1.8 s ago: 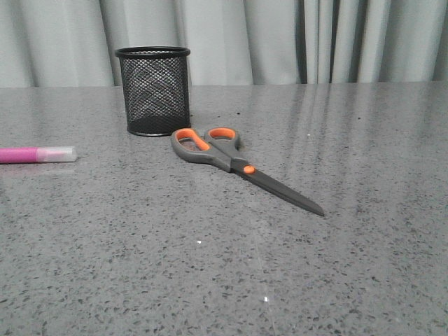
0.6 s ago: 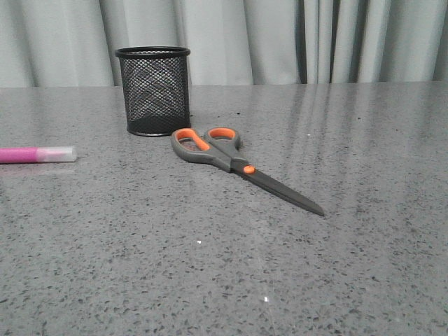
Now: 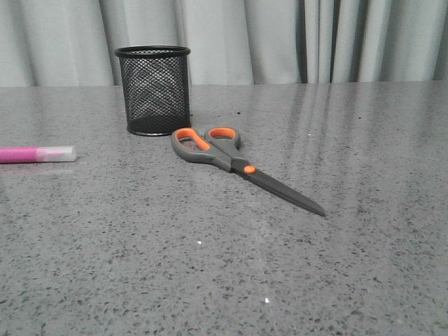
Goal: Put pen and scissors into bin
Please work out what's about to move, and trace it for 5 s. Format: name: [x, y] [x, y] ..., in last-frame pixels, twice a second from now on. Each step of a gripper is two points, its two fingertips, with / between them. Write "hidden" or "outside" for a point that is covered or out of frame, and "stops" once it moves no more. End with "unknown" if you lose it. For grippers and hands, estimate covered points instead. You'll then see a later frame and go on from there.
pink pen with clear cap: [21, 155] [21, 155] [21, 155] [21, 155] [21, 155] [21, 155] [21, 155] [21, 129] hidden hidden [156, 80]
robot's left gripper: outside outside outside outside outside [20, 114]/[12, 133] [27, 136]/[18, 154] [25, 122]/[23, 125] outside [171, 9]/[175, 9] outside

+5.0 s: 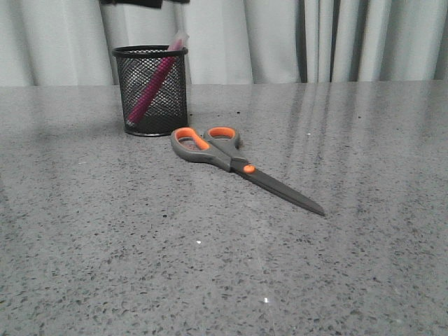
gray and orange scissors: [237, 164] [237, 164] [237, 164] [237, 164] [237, 164] [237, 164] [237, 164] [233, 163] [229, 83] [200, 3] [146, 7]
robot's right gripper: outside outside outside outside/[305, 3] [226, 117]/[256, 104] [216, 155]/[245, 139] [215, 159]/[243, 143] [211, 164]/[235, 152] [203, 53]/[219, 50] outside outside

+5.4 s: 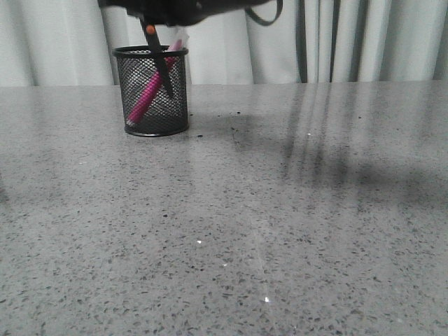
gray and orange scissors: [148, 22] [150, 48] [142, 53] [131, 59] stops
robot's right gripper: [136, 8]/[152, 6] [140, 37]/[156, 34] [136, 39]/[160, 34] outside outside outside stops

